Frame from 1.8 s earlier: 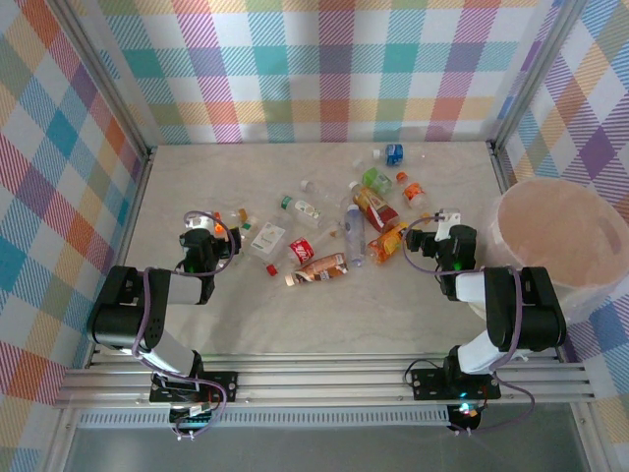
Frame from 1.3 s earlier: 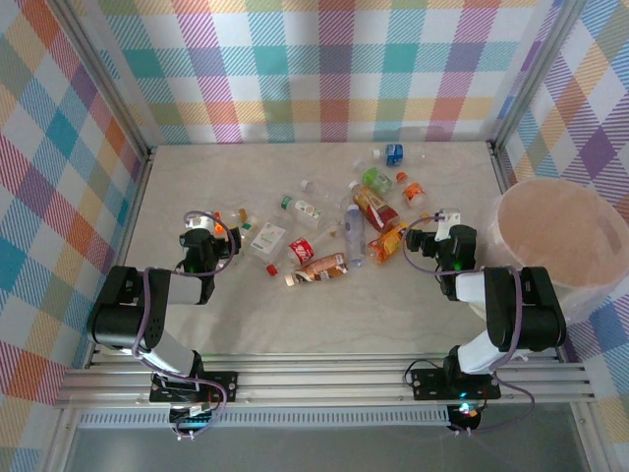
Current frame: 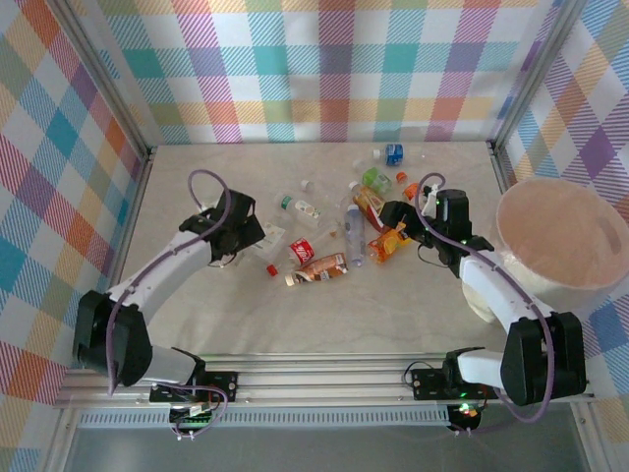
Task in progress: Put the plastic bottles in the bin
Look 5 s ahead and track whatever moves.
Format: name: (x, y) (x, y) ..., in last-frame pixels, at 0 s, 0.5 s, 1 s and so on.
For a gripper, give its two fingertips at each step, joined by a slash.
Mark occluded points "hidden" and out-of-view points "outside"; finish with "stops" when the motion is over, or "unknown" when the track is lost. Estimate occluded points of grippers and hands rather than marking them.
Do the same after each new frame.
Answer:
clear bottle with small green neck label: (237, 242) (237, 242) (237, 242) (236, 244) (236, 234) (236, 224) (281, 195) (348, 210) (361, 208) (368, 204) (374, 201)
robot's left gripper: (217, 247)/(250, 232) (207, 253)/(241, 251) (219, 244)/(247, 249) (213, 249)/(245, 255) (220, 259)/(244, 269) (224, 249)/(241, 255) (279, 220)/(296, 226) (340, 225)/(355, 235) (351, 228)/(365, 238) (354, 219)/(368, 229) (364, 220)/(378, 231)
robot's right gripper: (384, 211)/(409, 222) (385, 213)/(411, 222) (387, 214)/(414, 224) (388, 216)/(416, 225) (389, 216)/(418, 225) (390, 212)/(419, 220) (387, 210)/(414, 219) (380, 201)/(399, 210) (370, 194)/(386, 205) (368, 184)/(380, 195) (371, 184)/(386, 195)

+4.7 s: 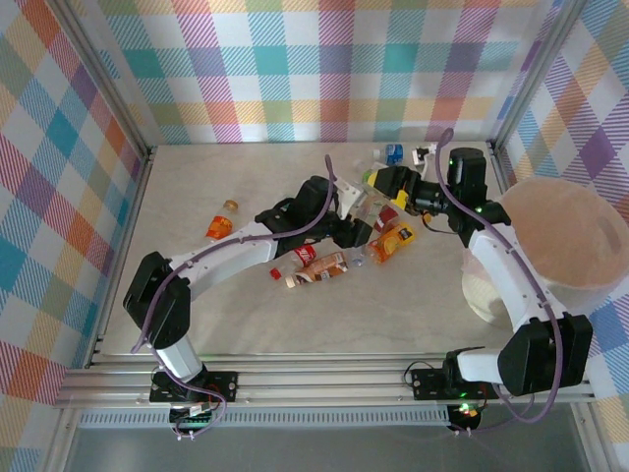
clear bottle with small green neck label: (371, 202) (376, 201) (375, 200) (382, 191) hidden hidden hidden hidden hidden hidden hidden
white bin with pink liner: (548, 250) (548, 250) (548, 250) (548, 250) (548, 250) (548, 250) (544, 249) (538, 246) stops
robot's left gripper: (356, 220)/(370, 230) (366, 220)/(379, 231) (362, 221)/(375, 232) (361, 210)/(385, 231) (343, 201)/(369, 218) (341, 192)/(371, 204) (333, 194)/(365, 203) (323, 193)/(357, 200) (309, 195)/(345, 198) (267, 195)/(304, 189) (226, 208)/(261, 194)
robot's right gripper: (369, 181)/(384, 193) (371, 187)/(383, 196) (366, 189)/(375, 198) (376, 178)/(387, 185) (473, 138)/(499, 141) (537, 200)/(563, 209) (522, 197)/(544, 208) (504, 186)/(523, 196) (510, 190)/(537, 208) (510, 176)/(544, 199) (416, 168)/(450, 167)

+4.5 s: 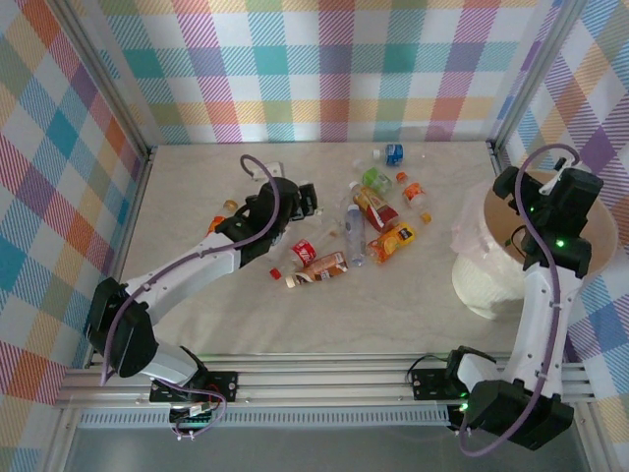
orange-label bottle with gold cap: (221, 225) (221, 225) (221, 225) (222, 226) (223, 221) (237, 207) (299, 188) (349, 172) (357, 172) (367, 174) (431, 162)
robot's left gripper: (267, 196)/(303, 189) (225, 208)/(260, 194) (194, 210)/(230, 205) (209, 234)/(238, 234) (214, 246)/(234, 247) (227, 221)/(246, 223) (328, 203)/(341, 209) (360, 198)/(366, 206) (366, 198)/(371, 206) (364, 194)/(374, 204) (331, 183)/(359, 188)
robot's right gripper: (509, 175)/(544, 198) (414, 168)/(448, 167) (369, 193)/(397, 189) (377, 191)/(408, 190) (379, 195)/(410, 195) (379, 196)/(409, 199) (359, 182)/(376, 183) (356, 168)/(370, 169) (352, 164)/(362, 165) (358, 162)/(367, 164) (419, 149)/(442, 149)

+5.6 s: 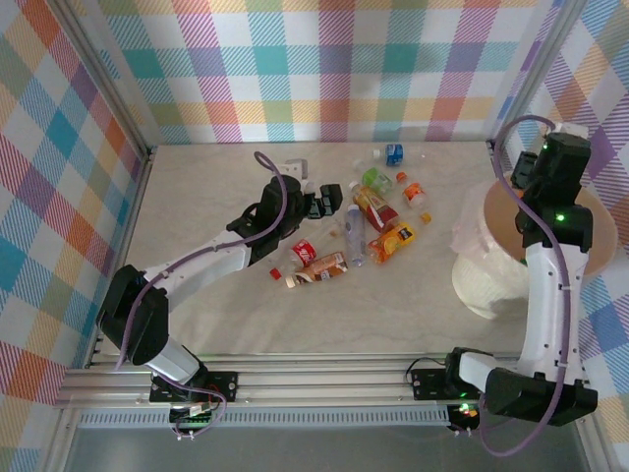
pale blue water bottle: (355, 235) (355, 235) (355, 235) (355, 235) (355, 235) (355, 235) (355, 235) (356, 235) (357, 235) (363, 215) (386, 181)
robot's left gripper: (303, 191)/(336, 189) (293, 195)/(329, 193) (280, 201)/(316, 196) (279, 200)/(315, 193) (281, 198)/(316, 187) (273, 207)/(306, 193) (266, 212)/(299, 196) (263, 219)/(297, 204) (259, 222)/(293, 208) (281, 213)/(316, 207) (333, 203)/(358, 212)
robot's right gripper: (535, 160)/(563, 167) (536, 196)/(560, 205) (526, 201)/(555, 215) (516, 190)/(553, 209) (470, 161)/(509, 173) (371, 178)/(404, 176) (369, 210)/(403, 215) (348, 230)/(370, 229) (344, 236)/(365, 233) (349, 220)/(366, 218) (373, 179)/(390, 177)

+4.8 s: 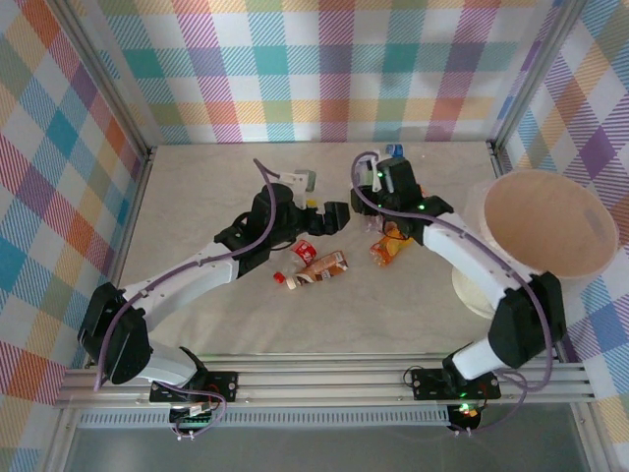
pale blue water bottle: (369, 196) (413, 159) (506, 147) (563, 184) (583, 211) hidden hidden hidden (546, 274) stops
robot's left gripper: (317, 204)/(347, 207) (356, 196)/(378, 210) (369, 196)/(393, 208) (337, 189)/(370, 193) (316, 195)/(350, 192) (309, 196)/(344, 192) (305, 198)/(340, 191) (298, 206)/(332, 195) (284, 213)/(318, 199) (271, 219)/(306, 205) (265, 223)/(299, 209)
robot's right gripper: (358, 194)/(375, 192) (401, 159)/(418, 157) (490, 148)/(512, 151) (546, 190)/(569, 196) (583, 214)/(609, 227) (573, 215)/(610, 238) (536, 195)/(580, 218) (459, 170)/(502, 179) (376, 167)/(411, 165) (377, 169)/(410, 168) (408, 190)/(433, 185)

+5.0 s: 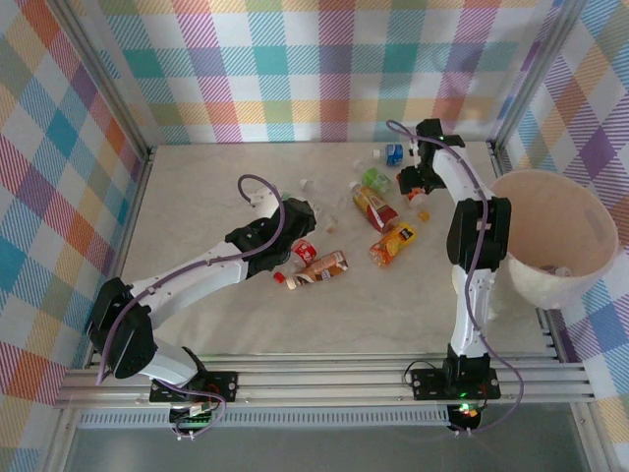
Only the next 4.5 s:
small clear bottle with orange cap and label: (413, 193) (406, 191) (403, 169) (401, 153) (408, 150) (433, 148) (492, 158) (546, 171) hidden hidden
robot's left gripper: (265, 223)/(299, 209) (274, 224)/(309, 212) (303, 212)/(337, 208) (346, 198)/(374, 202) (358, 195)/(385, 199) (382, 194)/(409, 206) (379, 193)/(409, 204) (374, 199)/(405, 210) (371, 198)/(402, 209) (366, 199)/(399, 209)
robot's right gripper: (407, 190)/(433, 186) (398, 203)/(419, 198) (400, 190)/(417, 187) (387, 162)/(405, 160) (397, 155)/(415, 154) (420, 154)/(441, 153) (497, 156)/(522, 159) (524, 196)/(546, 208) (532, 214)/(560, 233) (534, 210)/(573, 239)

